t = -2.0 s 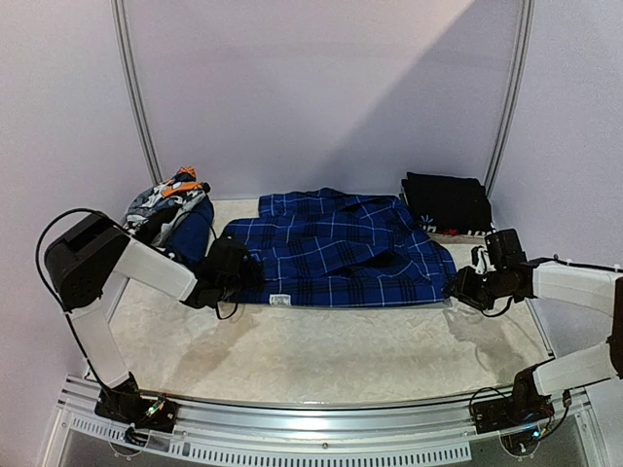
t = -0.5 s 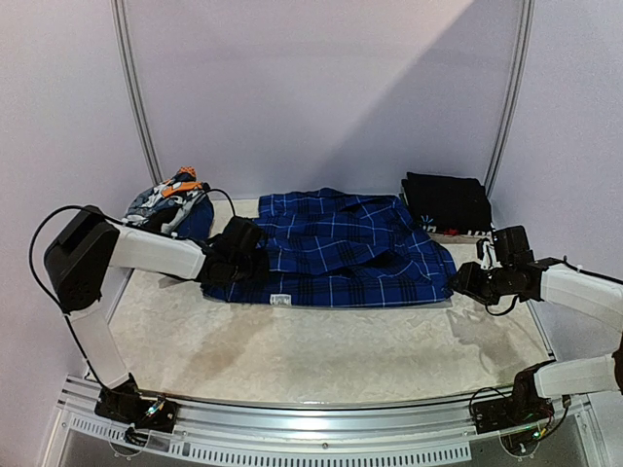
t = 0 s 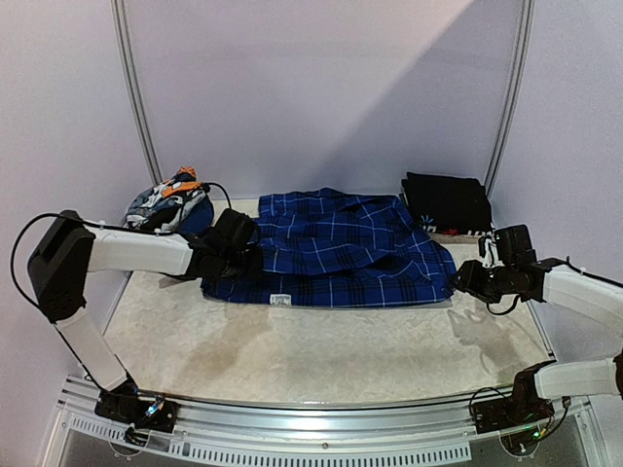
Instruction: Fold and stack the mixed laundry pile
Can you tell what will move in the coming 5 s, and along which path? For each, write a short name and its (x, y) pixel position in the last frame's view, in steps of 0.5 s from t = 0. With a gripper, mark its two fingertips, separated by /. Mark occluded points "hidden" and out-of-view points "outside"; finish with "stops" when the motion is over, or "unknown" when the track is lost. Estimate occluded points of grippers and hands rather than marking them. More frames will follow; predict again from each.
robot's left gripper: (255, 264)/(256, 264) (239, 259)/(239, 259) (236, 278)/(236, 278) (239, 280)/(239, 280) (237, 283)/(237, 283) (232, 284)/(233, 284) (223, 269)/(247, 273) (244, 267)/(266, 271) (251, 280)/(271, 284) (252, 285)/(271, 288) (251, 289)/(269, 292)
robot's right gripper: (451, 280)/(467, 288) (452, 279)/(468, 287) (449, 269)/(465, 277) (431, 249)/(445, 257) (375, 242)/(385, 246) (372, 268)/(382, 271) (376, 273)/(386, 275) (375, 261)/(385, 264) (376, 267)/(386, 270) (381, 282)/(391, 285) (380, 285)/(391, 287)

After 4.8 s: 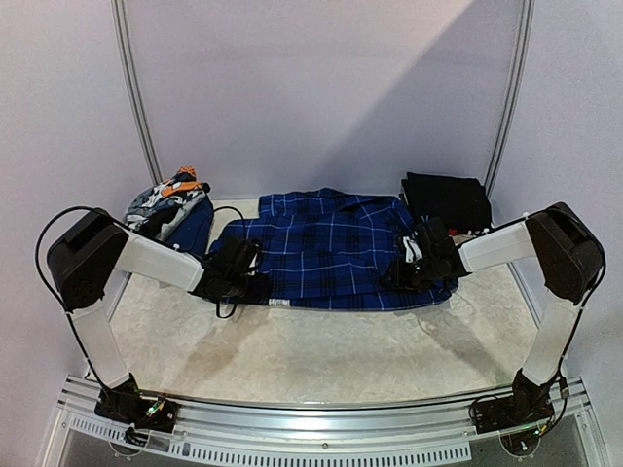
blue plaid shirt: (331, 257) (334, 270) (336, 284) (339, 295) (339, 295) (339, 295) (339, 295) (339, 295) (339, 299) (340, 307) (341, 310)
robot's left gripper: (252, 287)/(270, 290) (252, 298)/(270, 300) (254, 313)/(272, 317) (238, 334)/(258, 340) (232, 292)/(255, 296) (247, 271)/(268, 274) (256, 278)/(275, 281) (258, 279)/(276, 280) (257, 283)/(275, 283) (258, 294)/(276, 295) (245, 292)/(264, 295)
robot's right gripper: (380, 284)/(391, 286) (384, 292)/(395, 294) (390, 307)/(401, 310) (407, 326)/(420, 329) (392, 272)/(406, 275) (385, 262)/(398, 264) (383, 270)/(396, 273) (383, 274)/(396, 278) (388, 282)/(401, 286) (391, 292)/(404, 296) (395, 289)/(410, 294)

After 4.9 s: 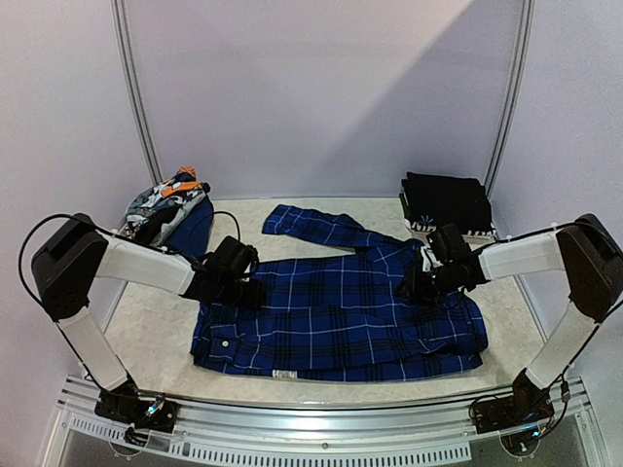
robot's left gripper: (246, 295)/(265, 298) (232, 265)/(252, 268) (229, 256)/(246, 257) (234, 265)/(249, 267) (244, 265)/(247, 265) stops
robot's right gripper: (396, 293)/(410, 298) (393, 259)/(411, 263) (399, 252)/(418, 257) (401, 257)/(421, 262) (402, 256)/(422, 261) (402, 253)/(422, 256) (398, 224)/(430, 223) (397, 243)/(421, 235) (400, 247)/(419, 237) (403, 246)/(414, 240) (407, 243)/(408, 243)

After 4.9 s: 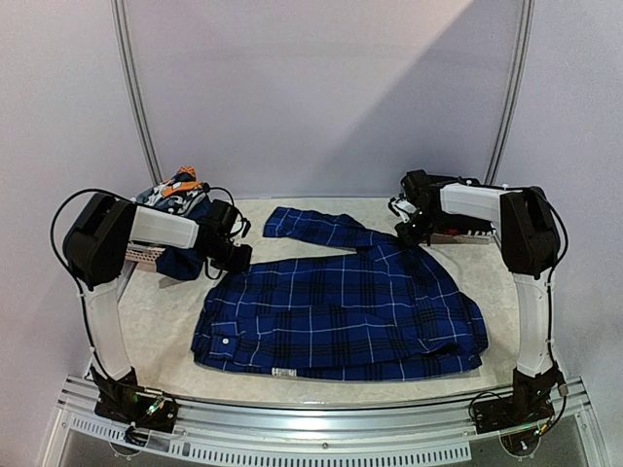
blue plaid shirt: (341, 309) (341, 308) (342, 306) (340, 306) (339, 310) (338, 318) (338, 323) stops
robot's left gripper: (247, 266)/(247, 266) (244, 266)/(244, 266) (241, 262)/(241, 262) (236, 256)/(236, 256) (230, 262)/(230, 262) (228, 280)/(228, 280) (222, 293)/(225, 293) (212, 278)/(220, 278) (268, 260)/(276, 261) (276, 294)/(282, 296) (265, 311)/(270, 313)
robot's right gripper: (407, 243)/(408, 242) (410, 235)/(410, 235) (412, 232)/(412, 232) (419, 229)/(419, 229) (421, 240)/(421, 239) (424, 269)/(425, 269) (437, 290)/(440, 289) (431, 289)/(451, 288) (382, 259)/(395, 259) (348, 286)/(355, 285) (355, 314)/(361, 313)

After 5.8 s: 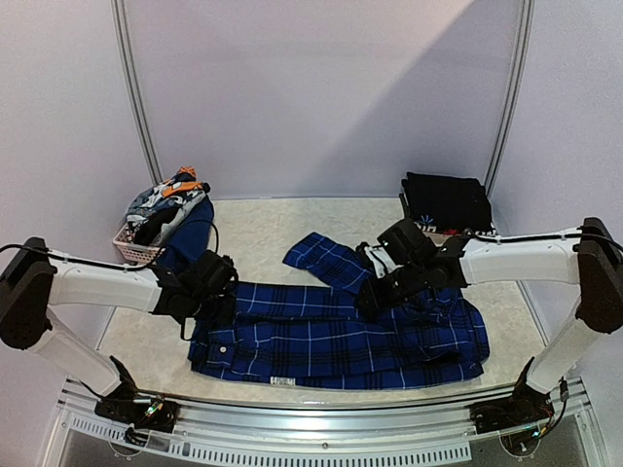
robot's left gripper: (223, 306)/(227, 307) (208, 312)/(211, 312) (201, 279)/(216, 280) (243, 236)/(265, 240) (267, 227)/(287, 230) (278, 241)/(295, 245) (286, 252)/(300, 255) (301, 255)/(301, 255) (306, 241)/(306, 241) (311, 254)/(311, 254) (313, 271)/(313, 271)
robot's right gripper: (354, 306)/(361, 304) (352, 258)/(377, 256) (350, 239)/(373, 238) (371, 263)/(395, 260) (384, 256)/(408, 255) (384, 258)/(409, 257) (384, 260)/(408, 259) (384, 259)/(408, 258) (393, 243)/(419, 243) (399, 236)/(425, 235) (379, 233)/(397, 214)

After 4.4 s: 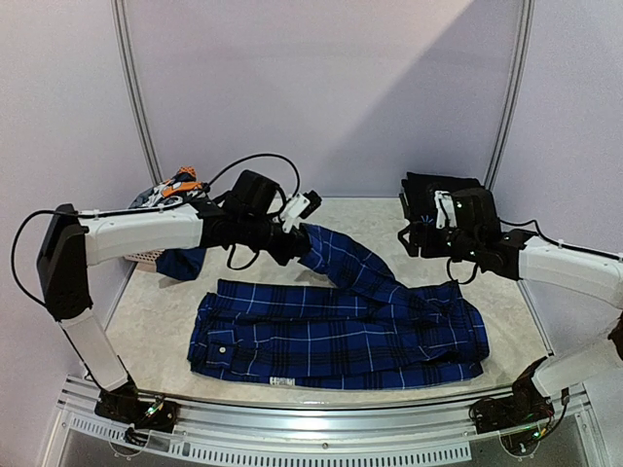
robot's left gripper: (311, 249)/(311, 249) (314, 271)/(314, 271) (311, 273)/(311, 273) (312, 275)/(312, 275) (313, 277)/(313, 277) (313, 280)/(313, 280) (286, 267)/(297, 285) (251, 265)/(276, 290) (291, 277)/(300, 292) (317, 265)/(313, 274) (313, 274)/(312, 275)
robot's right gripper: (399, 235)/(426, 235) (383, 236)/(402, 219) (375, 229)/(382, 209) (352, 227)/(356, 212) (337, 246)/(337, 234) (327, 255)/(327, 253) (329, 258)/(329, 258) (314, 243)/(314, 243) (326, 270)/(326, 270) (331, 270)/(331, 270) (329, 264)/(329, 264)

